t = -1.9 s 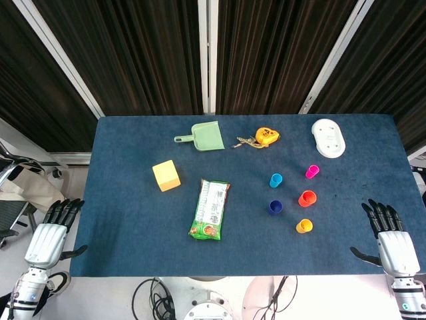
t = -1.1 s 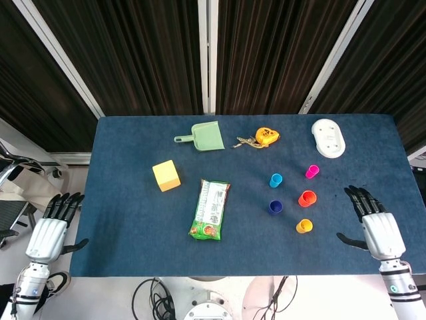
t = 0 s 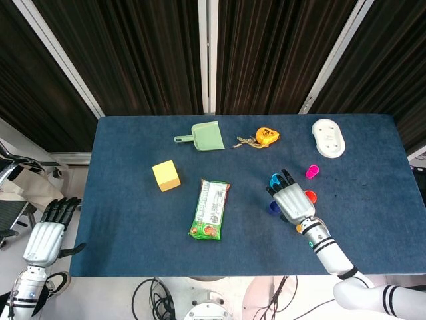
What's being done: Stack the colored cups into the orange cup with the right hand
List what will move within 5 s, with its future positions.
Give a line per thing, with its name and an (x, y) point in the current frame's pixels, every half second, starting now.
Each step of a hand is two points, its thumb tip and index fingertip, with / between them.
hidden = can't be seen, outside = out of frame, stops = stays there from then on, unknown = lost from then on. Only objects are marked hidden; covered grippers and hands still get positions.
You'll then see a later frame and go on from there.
dark blue cup: (275, 207) (275, 207) (275, 207) (287, 198) (311, 192) (311, 196) (308, 198) stops
right robot hand: (280, 217)/(266, 188) (275, 218)/(263, 193) (274, 214)/(266, 195) (286, 205)/(282, 184) (310, 200)/(308, 177) (310, 203)/(307, 179) (311, 210)/(302, 177) (318, 236)/(306, 204) (309, 241)/(299, 212) (305, 236)/(298, 214) (303, 230)/(299, 211)

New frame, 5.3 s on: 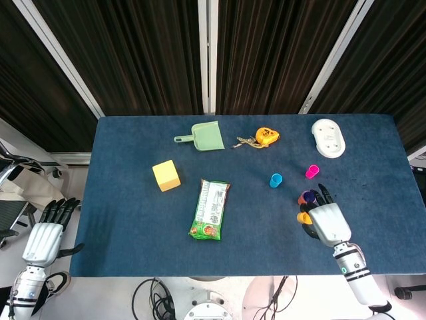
yellow cup: (305, 218) (312, 199) (312, 195) (309, 197) (308, 197) hidden (308, 197) (308, 197) hidden (308, 197) (308, 197)
light blue cup: (276, 180) (276, 180) (276, 180) (276, 180) (276, 180) (276, 180) (276, 180) (276, 180) (278, 178) (305, 187) (311, 192)
right robot hand: (303, 225)/(301, 206) (309, 206)/(308, 187) (309, 202)/(309, 183) (309, 201)/(307, 180) (300, 192)/(297, 170) (286, 186)/(283, 164) (277, 186)/(274, 166) (274, 187)/(272, 168) (275, 184)/(275, 166) (302, 193)/(302, 174) (309, 199)/(307, 178)

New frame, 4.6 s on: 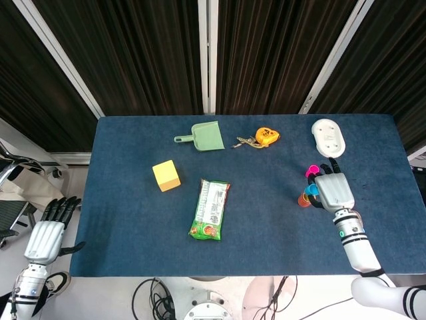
pink cup: (312, 171) (312, 171) (312, 171) (312, 171) (312, 171) (312, 171) (311, 171) (310, 169) (314, 179) (313, 189) (309, 195)
right robot hand: (309, 196)/(309, 177) (308, 200)/(306, 178) (310, 203)/(305, 177) (320, 185)/(319, 158) (312, 180)/(313, 155) (310, 179)/(312, 157) (310, 177)/(311, 160) (307, 175)/(310, 157) (311, 185)/(313, 167) (312, 195)/(311, 177) (308, 201)/(307, 181)

